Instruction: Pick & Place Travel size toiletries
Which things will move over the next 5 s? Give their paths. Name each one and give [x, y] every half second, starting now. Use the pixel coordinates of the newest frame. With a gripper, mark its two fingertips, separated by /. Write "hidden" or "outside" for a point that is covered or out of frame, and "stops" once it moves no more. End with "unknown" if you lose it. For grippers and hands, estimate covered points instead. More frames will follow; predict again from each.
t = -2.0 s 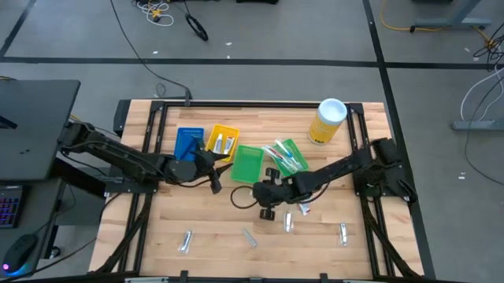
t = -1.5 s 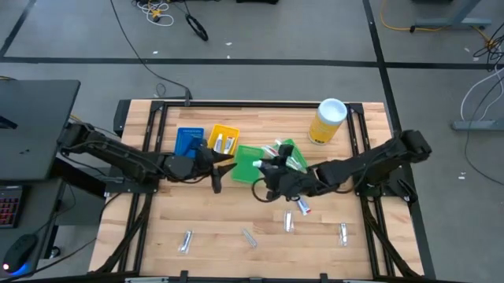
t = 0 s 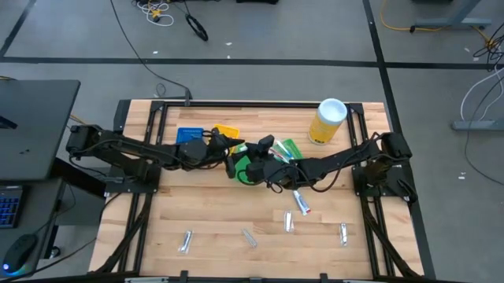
small white toothpaste tube: [245, 149] [242, 149] [242, 149] [238, 146] [223, 131] [219, 138] hidden [222, 142] stops
robot's left gripper: [244, 141]/[249, 150] [246, 144]/[248, 149] [246, 145]/[248, 148] [245, 143]/[247, 146] [222, 131]/[225, 134] [211, 135]/[215, 137] [219, 138]/[223, 141] [219, 136]/[226, 141] [219, 125]/[227, 131] stops
robot's right gripper: [245, 149]/[246, 143] [242, 151]/[243, 145] [242, 151]/[243, 145] [242, 152]/[244, 142] [248, 155]/[253, 144] [251, 157]/[256, 146] [248, 163]/[252, 152] [257, 181]/[260, 169] [294, 202]/[302, 193] [296, 208]/[306, 201] [294, 205]/[303, 199]

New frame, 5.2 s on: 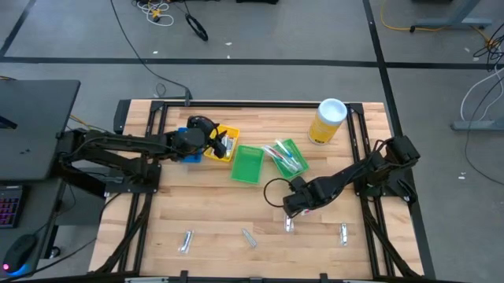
blue and white toothpaste tube: [302, 203] [301, 203] [300, 203] hidden [272, 191] [256, 176] [252, 159] [250, 154] [249, 150] stops
robot's left gripper: [219, 125]/[226, 131] [219, 125]/[226, 131] [224, 131]/[230, 138] [226, 135]/[232, 142] [235, 151]/[237, 158] [236, 153]/[239, 159] [241, 145]/[245, 151] [241, 144]/[245, 149] [241, 142]/[245, 146] [248, 147]/[253, 151] [250, 148]/[253, 152]
robot's right gripper: [296, 206]/[303, 201] [297, 202]/[302, 198] [295, 200]/[299, 196] [291, 202]/[294, 197] [268, 195]/[271, 190] [252, 178]/[254, 172] [255, 165]/[256, 159] [249, 156]/[250, 150] stops

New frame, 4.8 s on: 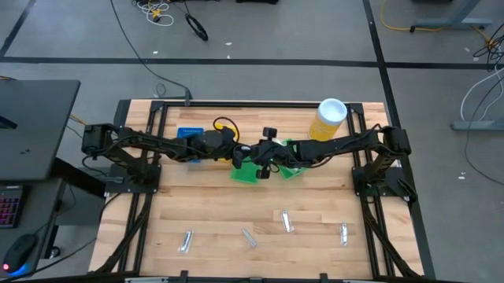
blue and white toothpaste tube: [247, 149] [246, 149] [246, 148] [242, 140] [236, 140] [230, 141] [225, 142] [223, 141] hidden hidden hidden
robot's left gripper: [249, 147]/[253, 152] [250, 149]/[252, 152] [250, 148]/[252, 150] [241, 139]/[244, 141] [225, 130]/[227, 133] [218, 131]/[220, 134] [220, 133]/[223, 138] [225, 134]/[230, 142] [234, 137]/[238, 146] [233, 137]/[237, 145] [236, 133]/[240, 142]
robot's right gripper: [251, 152]/[252, 146] [248, 154]/[249, 148] [249, 155]/[250, 147] [255, 156]/[258, 145] [258, 157]/[262, 147] [253, 164]/[256, 153] [252, 165]/[256, 154] [254, 180]/[256, 169] [273, 209]/[278, 199] [281, 222]/[288, 214] [280, 220]/[289, 212]

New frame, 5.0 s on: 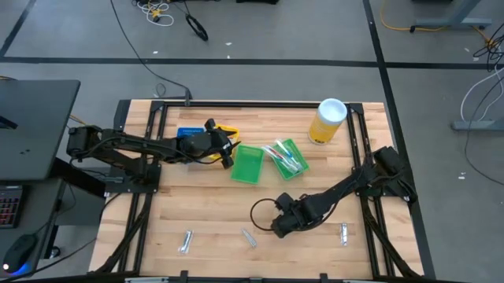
robot's left gripper: [236, 133]/[240, 142] [236, 132]/[240, 140] [236, 131]/[240, 139] [238, 133]/[242, 142] [229, 141]/[234, 149] [228, 142]/[233, 151] [228, 139]/[233, 148] [228, 139]/[233, 147] [228, 139]/[233, 147] [228, 139]/[233, 147] [222, 127]/[228, 135]
robot's right gripper: [280, 220]/[289, 212] [282, 217]/[289, 212] [283, 216]/[287, 213] [272, 201]/[275, 198] [261, 199]/[263, 195] [272, 210]/[276, 201] [276, 210]/[281, 201] [279, 206]/[280, 203] [276, 204]/[278, 201] [261, 181]/[263, 179] [247, 159]/[248, 157]

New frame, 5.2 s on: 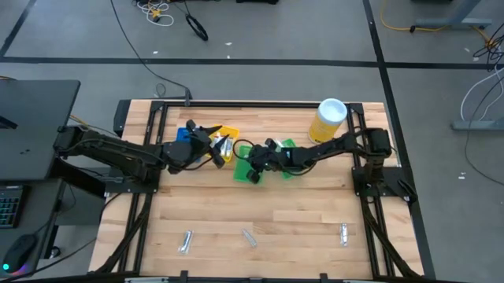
robot's left gripper: [222, 127]/[228, 135] [224, 129]/[230, 137] [230, 150]/[233, 160] [213, 193]/[215, 203] [192, 215]/[200, 221] [180, 238]/[190, 241] [178, 236]/[187, 239] [182, 236]/[190, 240] [183, 237]/[192, 240] [183, 236]/[189, 238] [188, 231]/[191, 232]
robot's right gripper: [247, 160]/[249, 157] [247, 157]/[250, 151] [246, 164]/[248, 156] [245, 169]/[248, 156] [241, 155]/[245, 142] [239, 134]/[245, 121] [239, 133]/[245, 121] [238, 139]/[243, 127] stops

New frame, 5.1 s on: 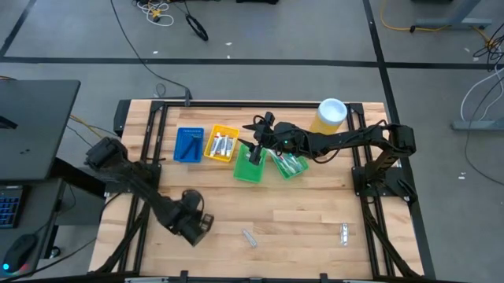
robot's left gripper: [192, 220]/[195, 221] [219, 175]/[221, 177] [250, 161]/[251, 164] [250, 159]/[252, 165] [261, 145]/[263, 150] [267, 140]/[269, 146] [267, 140]/[269, 146] [267, 140]/[269, 146] [262, 135]/[264, 140] [236, 116]/[239, 122] [221, 128]/[223, 134]
robot's right gripper: [238, 139]/[243, 127] [246, 144]/[251, 131] [295, 150]/[303, 142] [296, 185]/[304, 177] [317, 219]/[328, 215] [340, 231]/[352, 229] [342, 233]/[354, 231] [340, 229]/[346, 228] [337, 227]/[340, 226] [306, 208]/[308, 207] [265, 175]/[266, 173]

